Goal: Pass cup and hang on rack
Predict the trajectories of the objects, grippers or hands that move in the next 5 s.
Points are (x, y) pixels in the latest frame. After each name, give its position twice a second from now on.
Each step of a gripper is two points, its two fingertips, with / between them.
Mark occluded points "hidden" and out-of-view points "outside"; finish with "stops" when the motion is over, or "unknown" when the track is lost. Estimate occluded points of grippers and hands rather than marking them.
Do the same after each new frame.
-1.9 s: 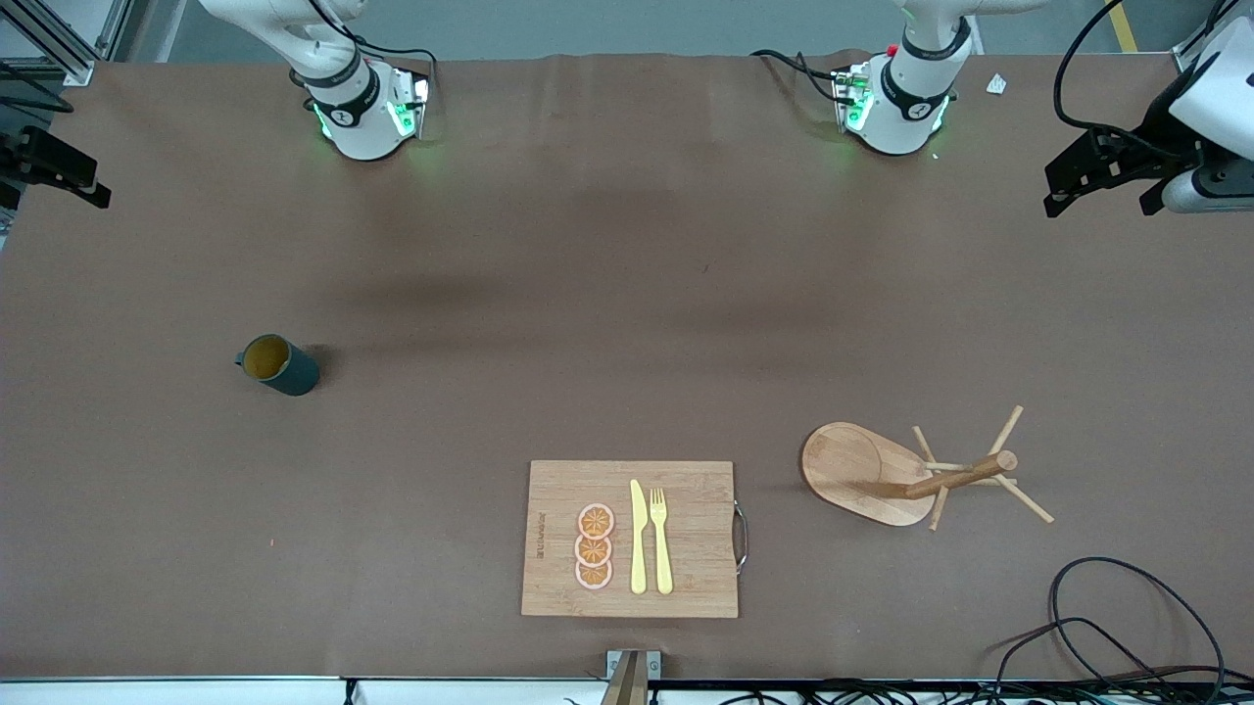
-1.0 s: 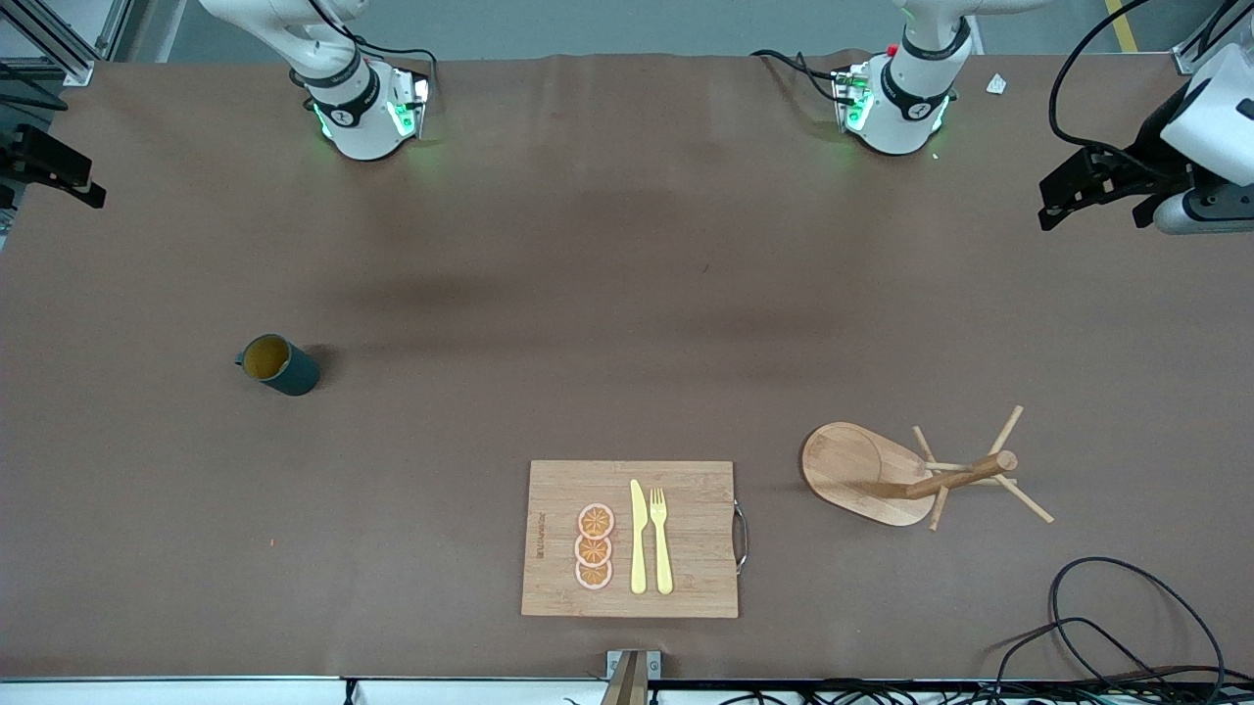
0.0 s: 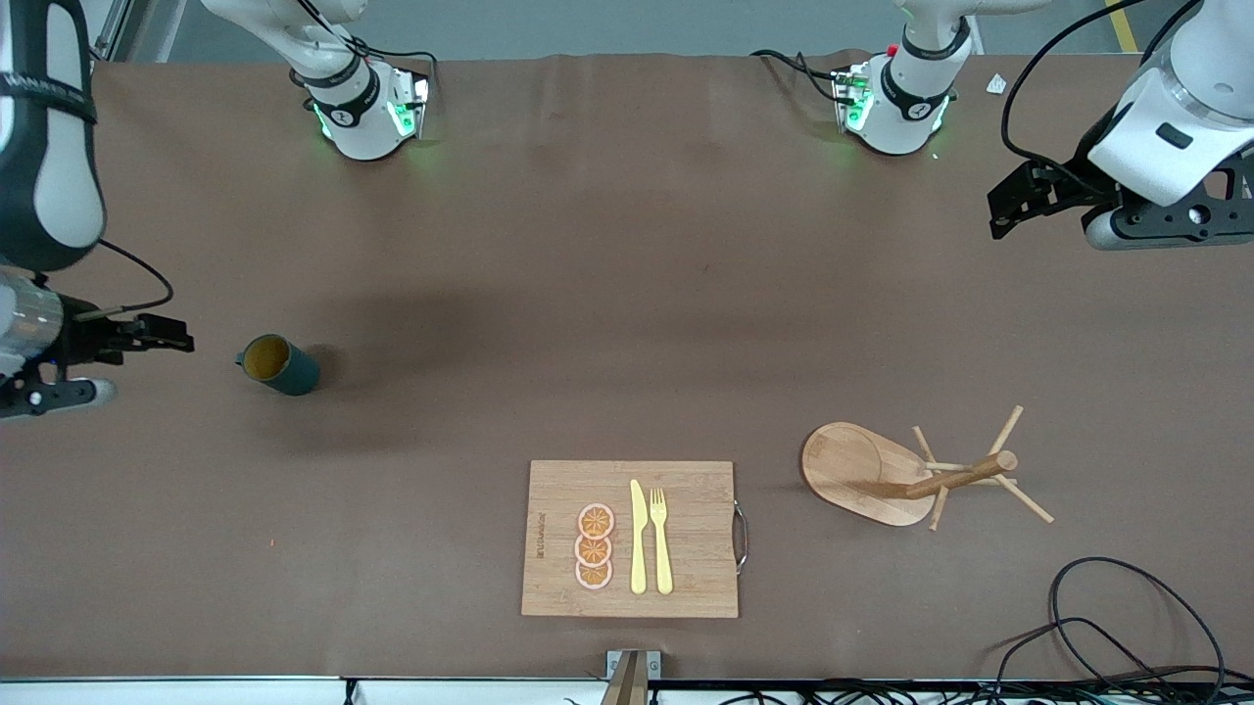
dark teal cup: (280, 364) (281, 364) (283, 364) (286, 364) (314, 360) (400, 351) (487, 342) (583, 335) (639, 330) (653, 329) (655, 328)
robot's left gripper: (996, 233)/(1079, 229) (987, 250)/(1069, 247) (986, 250)/(1069, 247) (986, 251)/(1068, 247) (985, 251)/(1068, 248) (985, 251)/(1067, 247) (970, 249)/(1051, 243) (941, 246)/(1020, 239) (912, 248)/(990, 242) (897, 247)/(975, 243) (880, 264)/(956, 261)
robot's right gripper: (122, 357)/(187, 345) (190, 387)/(242, 365) (219, 387)/(261, 362) (246, 376)/(275, 357) (267, 375)/(269, 374) (309, 373)/(311, 372) (445, 349)/(447, 348) (566, 336)/(568, 336) (620, 339)/(622, 338) (639, 333)/(642, 333) (638, 330)/(640, 330)

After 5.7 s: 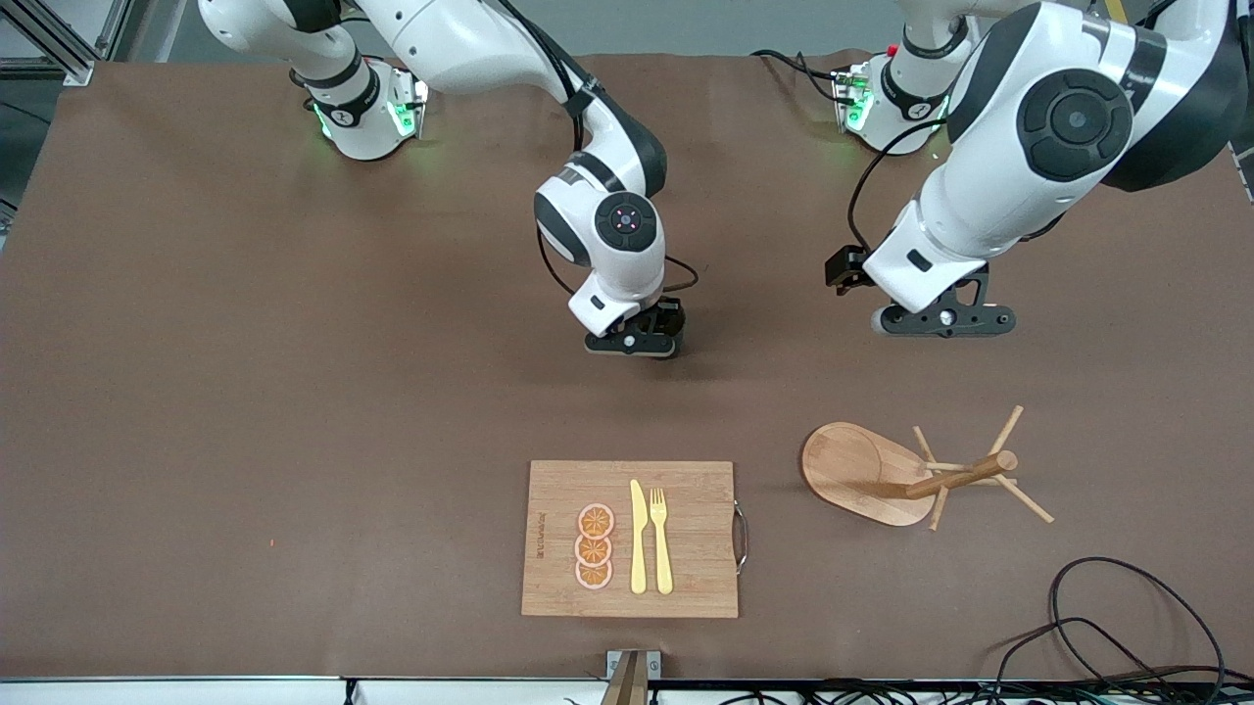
dark teal cup: (656, 327) (656, 327) (656, 327) (656, 327) (656, 327) (656, 327) (656, 327) (658, 331) (660, 336) (667, 344) (719, 374)
robot's left gripper: (841, 288)/(914, 288) (817, 287)/(887, 282) (746, 282)/(813, 269) (662, 292)/(723, 275) (604, 310)/(657, 283) (586, 315)/(627, 282) (606, 317)/(642, 283) (620, 323)/(647, 297) (631, 319)/(644, 305) (638, 329)/(645, 321) (666, 349)/(675, 339)
robot's right gripper: (618, 327)/(652, 328) (546, 334)/(604, 337) (364, 368)/(430, 371) (214, 353)/(283, 351) (153, 330)/(224, 329) (110, 323)/(180, 325) (96, 325)/(169, 326) (95, 331)/(170, 331) (100, 312)/(173, 313) (87, 282)/(162, 286) (74, 248)/(151, 251)

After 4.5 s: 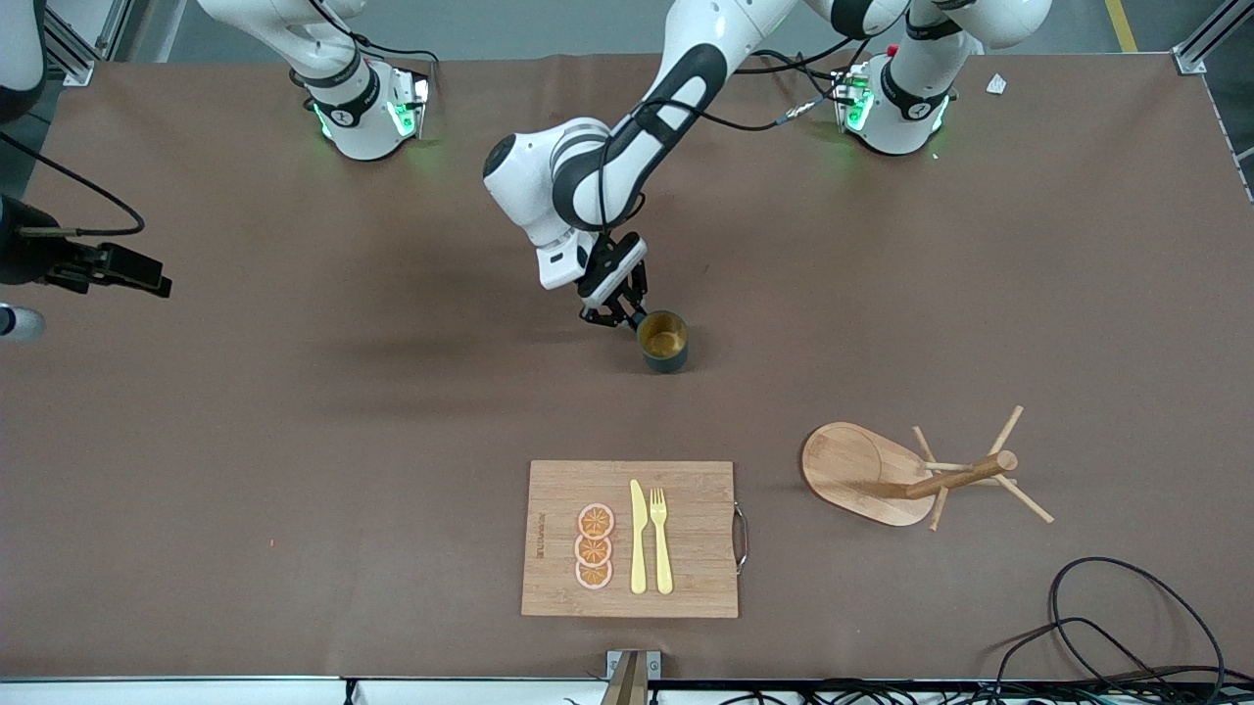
dark teal cup: (662, 341) (714, 371) (766, 402) (818, 433) (824, 441) (852, 446) (889, 449) (910, 455) (934, 461) stops
robot's left gripper: (637, 326)/(644, 318) (661, 348)/(670, 338) (735, 377)/(747, 367) (809, 412)/(819, 402) (829, 427)/(835, 415) (873, 438)/(875, 423) (914, 443)/(914, 428) (937, 451)/(936, 435) (965, 457)/(962, 442) stops
robot's right gripper: (89, 285)/(164, 289) (74, 250)/(151, 254) (68, 229)/(147, 232) (62, 217)/(141, 221) (56, 209)/(137, 212) (46, 203)/(129, 206) stops

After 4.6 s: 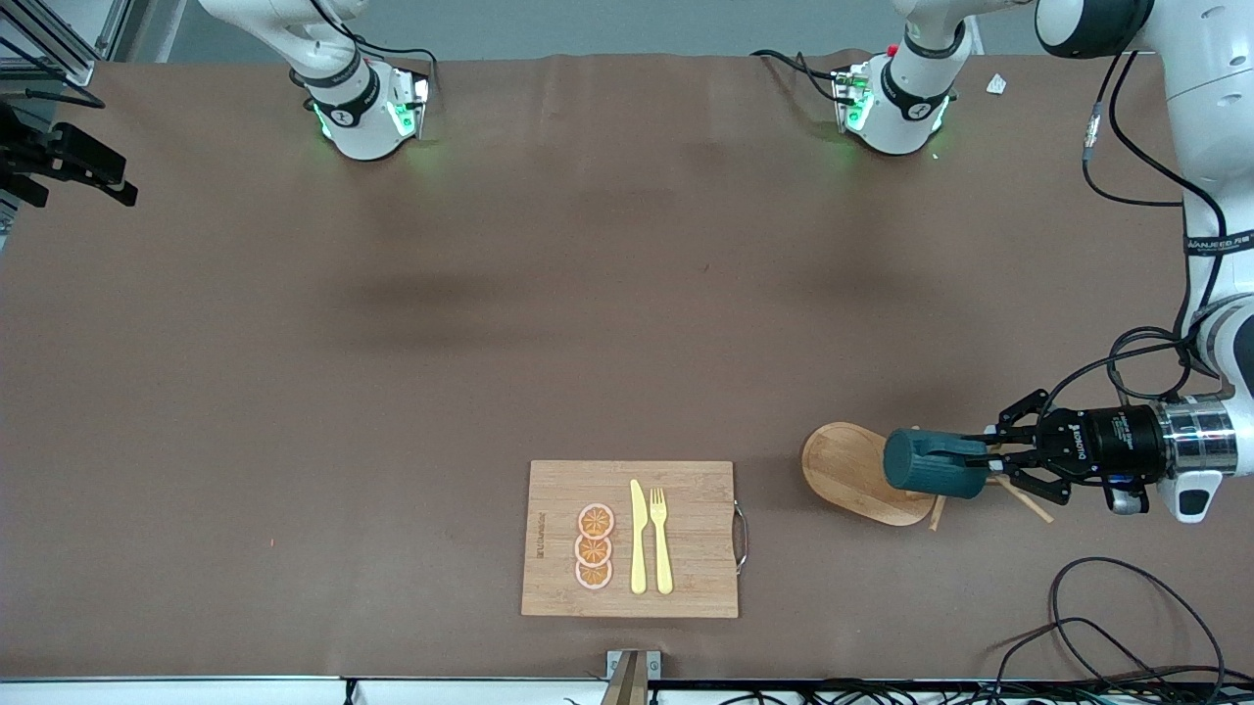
robot's left gripper: (965, 460)/(963, 445) (961, 470)/(956, 436) (978, 489)/(966, 421) (932, 456)/(931, 386) (884, 428)/(900, 364) (844, 407)/(878, 353) (904, 414)/(946, 364) (954, 411)/(1007, 364) (998, 396)/(1066, 364) (1055, 367)/(1133, 345) (1104, 328)/(1187, 309)

